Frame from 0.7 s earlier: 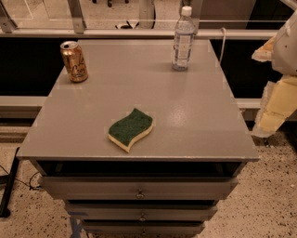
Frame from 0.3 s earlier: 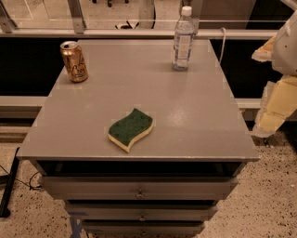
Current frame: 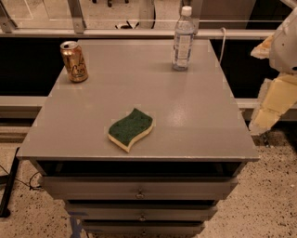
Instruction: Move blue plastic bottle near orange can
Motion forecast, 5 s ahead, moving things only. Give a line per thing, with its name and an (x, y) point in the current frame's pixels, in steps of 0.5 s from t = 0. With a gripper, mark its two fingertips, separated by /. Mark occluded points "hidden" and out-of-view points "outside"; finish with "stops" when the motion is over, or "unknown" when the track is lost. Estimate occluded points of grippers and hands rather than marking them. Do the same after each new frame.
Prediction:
clear plastic bottle with blue label: (183, 41) (183, 41) (183, 41) (183, 41) (183, 41) (183, 41) (184, 41) (183, 40) (178, 36) (174, 34) (161, 39)
robot gripper with yellow fingers: (251, 132)/(252, 54) (233, 109)/(246, 44) (217, 87)/(239, 36) (202, 70)/(230, 30) (187, 58)/(217, 26) (176, 53)/(202, 30) (173, 50)/(189, 34) (171, 46)/(179, 37) (166, 43)/(172, 35) (161, 41)/(168, 33) (149, 46)/(155, 38)

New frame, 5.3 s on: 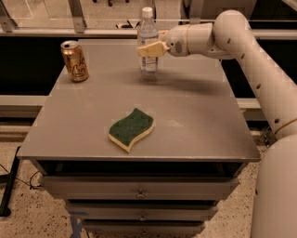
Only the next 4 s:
clear plastic bottle with blue label: (148, 44) (125, 46) (109, 46) (102, 47) (96, 51) (95, 51) stops
robot gripper with yellow fingers: (137, 52)/(142, 42) (114, 54)/(120, 44) (98, 54)/(104, 44) (91, 55)/(96, 45) (85, 58)/(91, 48) (84, 58)/(90, 48) (90, 59)/(100, 43) (101, 60)/(116, 35) (111, 61)/(131, 28)

